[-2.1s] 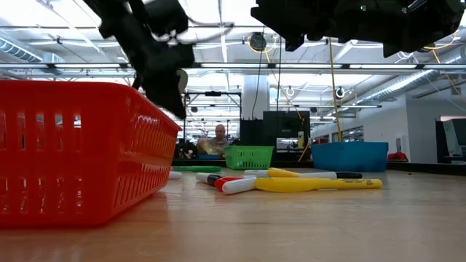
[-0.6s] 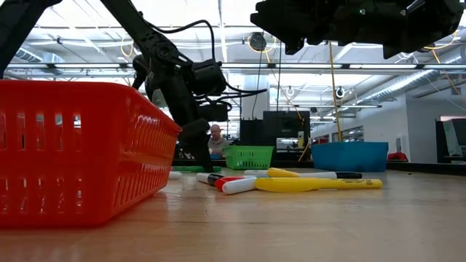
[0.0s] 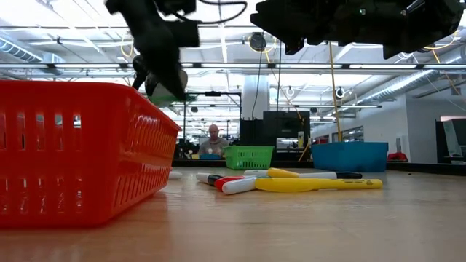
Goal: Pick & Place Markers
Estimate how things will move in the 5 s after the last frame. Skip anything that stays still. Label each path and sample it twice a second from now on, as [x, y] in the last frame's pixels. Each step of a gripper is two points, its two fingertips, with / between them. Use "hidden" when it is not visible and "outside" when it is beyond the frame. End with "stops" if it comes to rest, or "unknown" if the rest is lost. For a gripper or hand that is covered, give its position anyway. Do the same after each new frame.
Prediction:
green plastic knife: [170, 98] [33, 26] hidden hidden hidden hidden hidden hidden hidden hidden hidden
yellow plastic knife: [317, 184] [317, 184] [317, 184] [317, 184] [317, 184] [317, 184] [317, 184] [317, 184] [310, 171] [298, 148] [214, 30]
robot's left gripper: [186, 102]/[186, 101] [54, 38]/[50, 32] outside outside outside [118, 25]/[120, 19] [171, 9]/outside [163, 12]/[155, 3] [163, 8]/outside [163, 8]/outside [166, 20]/[158, 10]
robot's right gripper: [257, 12]/[254, 21] [257, 10]/[254, 19] [257, 0]/[254, 10] outside outside [317, 51]/[307, 58] [296, 127]/[285, 127] [310, 169]/[297, 170] [305, 187]/[301, 187] [291, 144]/[289, 144] [214, 22]/[213, 23]

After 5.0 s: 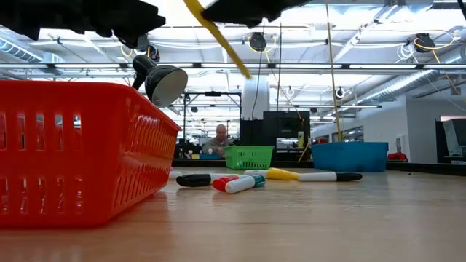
yellow plastic knife: [214, 30] [208, 7] [208, 6] [208, 5] [174, 4] [81, 18] hidden hidden hidden hidden hidden
robot's left gripper: [166, 20]/[158, 10] [181, 10]/[174, 0] outside outside outside [125, 26]/[125, 24] outside outside outside outside outside
robot's right gripper: [214, 22]/[213, 23] outside outside outside outside/[208, 0] [254, 47]/[257, 51] [273, 33]/[273, 36] stops

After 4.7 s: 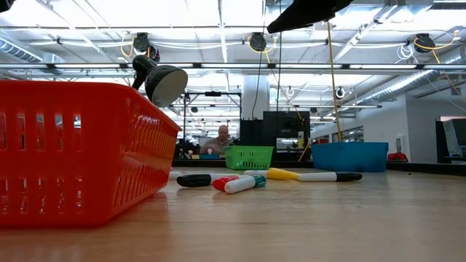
yellow plastic knife: [285, 172] [285, 172] [285, 172] [285, 172] [285, 172] [287, 173] [285, 173] [280, 172] [267, 96] [239, 19] [239, 4]
robot's left gripper: outside [56, 19]/outside [145, 57]/[144, 36] [180, 82]/[172, 80] [217, 35]/[213, 24] [193, 21]/[185, 5] [181, 14]/outside [185, 33]/[177, 16] [185, 34]/[175, 15] [211, 9]/outside [234, 10]/outside
robot's right gripper: [273, 30]/[273, 33] [272, 28]/[271, 32] [276, 29]/[272, 34] [271, 34]/[270, 38] [284, 109]/[290, 110] [281, 153]/[292, 151] [278, 183]/[289, 179] [285, 185]/[285, 184] [254, 106]/[254, 106] outside outside

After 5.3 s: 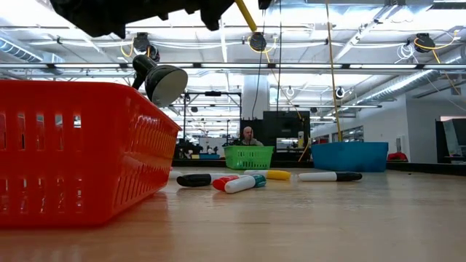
yellow plastic knife: [240, 4] [218, 4] [74, 3] hidden hidden hidden hidden hidden hidden hidden hidden
robot's left gripper: outside outside outside outside outside outside outside outside outside [94, 38]/[80, 30] [95, 42]/[82, 35]
robot's right gripper: outside outside [247, 4]/[245, 11] [252, 4]/[250, 11] [252, 2]/[250, 8] [252, 2]/[250, 8] [262, 20]/[260, 25] [267, 27]/[265, 32] [289, 52]/[286, 56] [334, 133]/[323, 131] [336, 166]/[325, 162]

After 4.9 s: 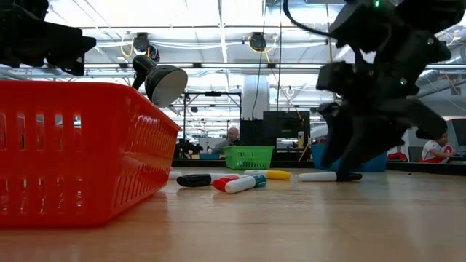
black-capped marker: [330, 176] [330, 177] [344, 177] [310, 86] [219, 57] [116, 48] [69, 106] [45, 196] stops
robot's right gripper: [335, 157]/[324, 154] [348, 198]/[338, 193] [353, 200]/[352, 199] [289, 81]/[288, 82] [227, 2]/[225, 5] outside outside [147, 52]/[146, 59] [269, 126]/[272, 121] [269, 164]/[273, 162] [291, 187]/[292, 184]

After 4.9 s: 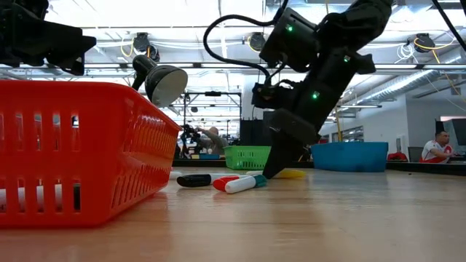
yellow-capped marker: [276, 174] [274, 175] [267, 121] [220, 9] [106, 16] hidden hidden hidden hidden hidden hidden
green-capped marker: [245, 183] [245, 183] [245, 183] [245, 183] [245, 183] [245, 183] [245, 183] [245, 183] [247, 183] [250, 183] [241, 129]
red-capped marker: [234, 181] [234, 181] [234, 181] [234, 181] [234, 181] [234, 181] [234, 181] [234, 181] [228, 180] [221, 180] [221, 180]
robot's right gripper: [285, 183]/[288, 180] [300, 193]/[300, 193] [261, 114]/[261, 115] outside outside [100, 3]/[99, 18] [202, 64]/[193, 72] [268, 143]/[257, 141] [265, 170]/[253, 167] [280, 187]/[273, 185] [282, 167]/[279, 167]

